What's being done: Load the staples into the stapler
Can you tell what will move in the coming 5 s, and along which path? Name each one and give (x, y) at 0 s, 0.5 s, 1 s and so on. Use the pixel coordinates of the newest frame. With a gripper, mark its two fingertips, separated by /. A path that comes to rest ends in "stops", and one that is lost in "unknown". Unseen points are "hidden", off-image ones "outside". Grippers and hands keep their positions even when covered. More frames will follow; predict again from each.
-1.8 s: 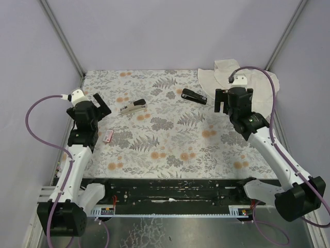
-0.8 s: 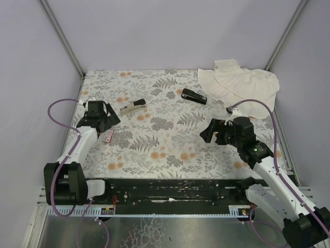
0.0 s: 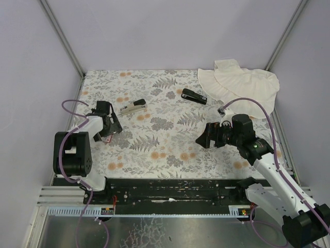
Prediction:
red and white staple box: (108, 136) (115, 135) (119, 134) (119, 134) (128, 136) (149, 142) (156, 145) stops
robot's left gripper: (101, 139)/(117, 132) (114, 139)/(130, 135) (116, 138)/(130, 132) (112, 135)/(121, 130) (116, 134)/(123, 130) (152, 142)/(163, 146) (142, 142)/(155, 146) (138, 145)/(150, 143) (144, 147)/(151, 142) (145, 146)/(151, 142) (147, 145)/(152, 141)
robot's right gripper: (196, 141)/(209, 138) (196, 141)/(209, 138) (196, 140)/(209, 138) (196, 141)/(209, 137) (195, 141)/(208, 138) (195, 141)/(207, 138) (193, 141)/(201, 140) (178, 137)/(182, 137) (168, 136)/(171, 136) (162, 138)/(164, 138) (160, 138)/(162, 139)

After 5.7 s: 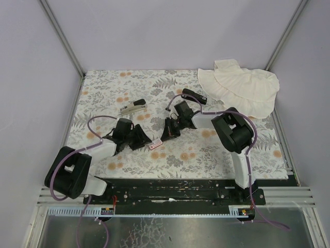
red and white staple box: (155, 144) (165, 151) (173, 157) hidden (179, 154) (182, 153) stops
beige and silver stapler: (134, 107) (134, 107) (134, 107) (134, 107) (134, 107) (134, 107) (134, 107) hidden hidden (141, 118) (164, 127)
robot's left gripper: (145, 144)/(151, 141) (153, 140)/(166, 144) (166, 147)/(177, 155) (176, 152)/(182, 157) (177, 153)/(181, 158) (170, 151)/(180, 161) (145, 103)/(160, 109) (135, 101)/(148, 107) (133, 100)/(144, 106) (136, 107)/(141, 109) (160, 122)/(164, 125)
robot's right gripper: (161, 141)/(161, 141) (170, 145)/(170, 145) (179, 152)/(179, 152) (181, 151)/(181, 151) (188, 148)/(188, 148) (191, 146)/(195, 147) (196, 138)/(204, 139) (195, 136)/(204, 136) (194, 136)/(203, 137) (194, 136)/(202, 137) (189, 137)/(196, 140)

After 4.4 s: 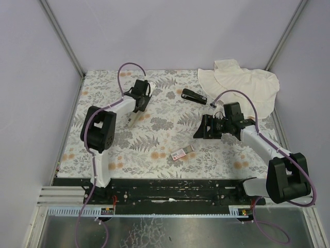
beige and silver stapler: (136, 115) (158, 124) (172, 130) (176, 131) (178, 131) (178, 130) (180, 129) stops
robot's left gripper: (136, 105)/(140, 107) (151, 117)/(155, 119) (169, 131)/(172, 134) (173, 132)/(176, 136) (172, 132)/(176, 135) (173, 131)/(176, 135) (174, 130)/(177, 134) (170, 129)/(177, 137) (168, 124)/(178, 126) (171, 127)/(181, 124) (174, 127)/(179, 124)
robot's right gripper: (194, 137)/(203, 137) (191, 136)/(199, 138) (182, 137)/(189, 140) (176, 128)/(182, 129) (175, 129)/(177, 129) (179, 128)/(179, 128) (180, 127)/(181, 127) (185, 122)/(186, 122) stops

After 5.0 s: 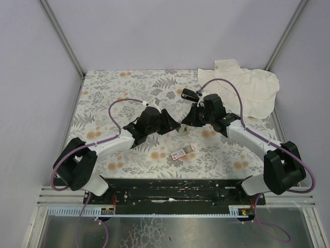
beige and silver stapler: (182, 129) (182, 128) (188, 126) (191, 125) (191, 125) (191, 125) (189, 125) (190, 125) (190, 125) (190, 127) (189, 130)
robot's left gripper: (174, 127)/(179, 124) (168, 125)/(170, 124) (162, 126)/(169, 122) (180, 124)/(190, 120) (182, 125)/(191, 121) (184, 122)/(190, 120) (176, 126)/(180, 124) (176, 125)/(179, 123) (171, 125)/(174, 123) (165, 120)/(168, 118) (161, 123)/(164, 121)
robot's right gripper: (184, 121)/(186, 121) (188, 119)/(190, 119) (195, 117)/(196, 117) (195, 118)/(196, 118) (195, 118)/(196, 118) (195, 118)/(196, 118) (195, 117)/(197, 118) (199, 117)/(200, 117) (206, 118)/(207, 118) (215, 128)/(216, 129) (214, 132)/(215, 133)

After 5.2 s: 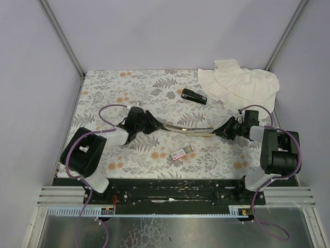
black stapler: (194, 96) (194, 96) (194, 96) (194, 96) (194, 96) (194, 96) (193, 93) (191, 99) (187, 122) (187, 131) (188, 132)
robot's left gripper: (158, 126)/(162, 124) (154, 129)/(160, 125) (145, 125)/(156, 120) (120, 102)/(138, 99) (111, 111)/(130, 108) (107, 111)/(126, 108) (111, 112)/(128, 108) (141, 111)/(152, 105) (163, 120)/(170, 115) (170, 126)/(175, 122) (172, 127)/(176, 124)
robot's right gripper: (214, 133)/(215, 133) (214, 133)/(217, 136) (219, 131)/(225, 136) (199, 107)/(211, 106) (187, 87)/(198, 81) (186, 97)/(193, 91) (188, 94)/(191, 92) (188, 93)/(192, 90) (183, 127)/(186, 123) (182, 128)/(184, 124) (182, 130)/(184, 126)

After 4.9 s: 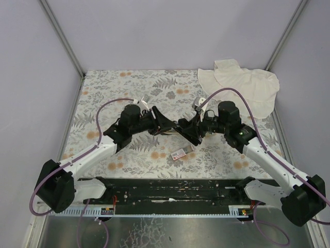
black stapler: (188, 132) (187, 132) (171, 127) (167, 122) (160, 123) (162, 125) (166, 127) (170, 131) (207, 129) (226, 134) (225, 136)
robot's left gripper: (171, 127)/(175, 123) (176, 126)/(177, 126) (156, 121)/(156, 120) (143, 117)/(143, 117) (140, 118)/(140, 117) (142, 118)/(142, 118) (144, 118)/(144, 118) (145, 119)/(145, 119) (130, 114)/(139, 107) (111, 113)/(126, 108) (108, 122)/(124, 116)
robot's right gripper: (182, 130)/(184, 125) (179, 130)/(181, 126) (178, 123)/(181, 118) (191, 120)/(193, 118) (194, 120)/(204, 117) (172, 121)/(181, 110) (156, 137)/(160, 122) (157, 135)/(159, 128) (191, 125)/(197, 121) (222, 130)/(228, 130) (221, 134)/(227, 136)

